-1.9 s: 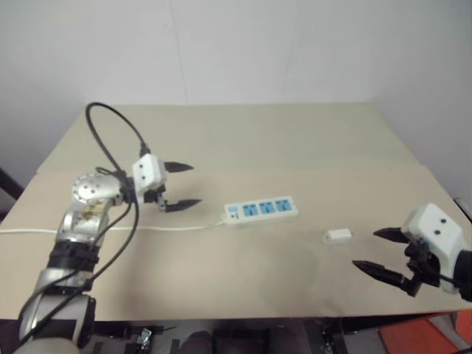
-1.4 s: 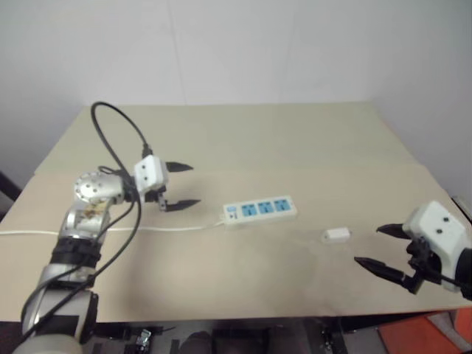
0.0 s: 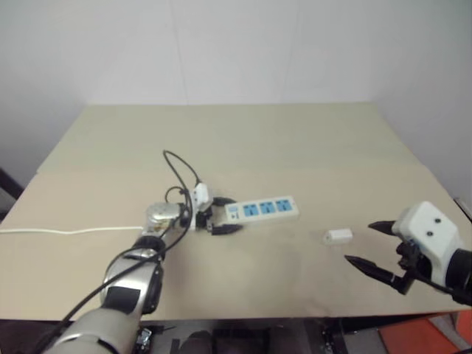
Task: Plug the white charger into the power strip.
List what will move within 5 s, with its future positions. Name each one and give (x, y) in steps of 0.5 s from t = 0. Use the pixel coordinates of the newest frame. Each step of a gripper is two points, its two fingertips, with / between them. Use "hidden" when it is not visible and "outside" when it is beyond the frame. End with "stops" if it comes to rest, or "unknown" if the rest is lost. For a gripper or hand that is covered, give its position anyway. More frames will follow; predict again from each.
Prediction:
white power strip with blue sockets: (260, 211) (263, 212) (265, 219) (263, 232) (259, 235) (257, 234) (256, 233) (253, 231) (251, 229) stops
white charger: (337, 236) (337, 236) (337, 236) (335, 235) (335, 235) (336, 234) (324, 229) (293, 218) (262, 206) (247, 207) (241, 207)
left gripper: (237, 202)/(243, 226) (237, 204)/(245, 229) (238, 209)/(244, 234) (236, 217)/(238, 244) (232, 220)/(235, 247) (230, 221)/(233, 247) (228, 220)/(231, 246) (226, 218)/(229, 244) stops
right gripper: (367, 226)/(344, 256) (368, 225)/(344, 255) (372, 219)/(351, 252) (333, 212)/(333, 245) (319, 214)/(324, 252) (320, 223)/(323, 248) (310, 223)/(311, 237) (282, 208)/(282, 221) (254, 193)/(252, 204) (239, 193)/(236, 203) (233, 194)/(231, 203)

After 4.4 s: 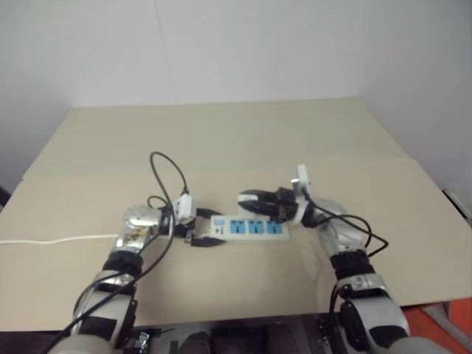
white charger: (248, 206) (242, 207) (238, 210) (237, 214) (236, 215) (234, 216) (232, 217) (233, 218) (235, 218) stops
right gripper: (240, 193)/(237, 203) (234, 194)/(232, 203) (230, 197)/(228, 206) (229, 201)/(227, 212) (229, 203)/(227, 213) (226, 205)/(224, 215) (224, 206)/(222, 217) (228, 206)/(226, 221) (237, 204)/(234, 229) (234, 201)/(233, 226) (231, 205)/(231, 225)

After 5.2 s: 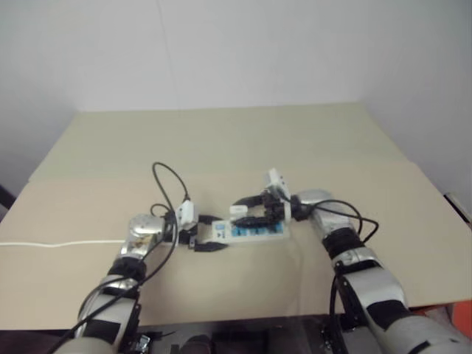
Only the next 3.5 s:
left gripper: (223, 220)/(229, 246) (223, 220)/(229, 246) (222, 220)/(227, 246) (221, 220)/(227, 246) (221, 221)/(226, 246) (225, 219)/(230, 249) (176, 206)/(178, 240) (145, 215)/(149, 250)
right gripper: (232, 205)/(231, 222) (235, 205)/(232, 218) (233, 207)/(230, 221) (231, 208)/(228, 226) (229, 209)/(227, 231) (229, 209)/(229, 235) (288, 192)/(286, 222) (341, 208)/(339, 240)

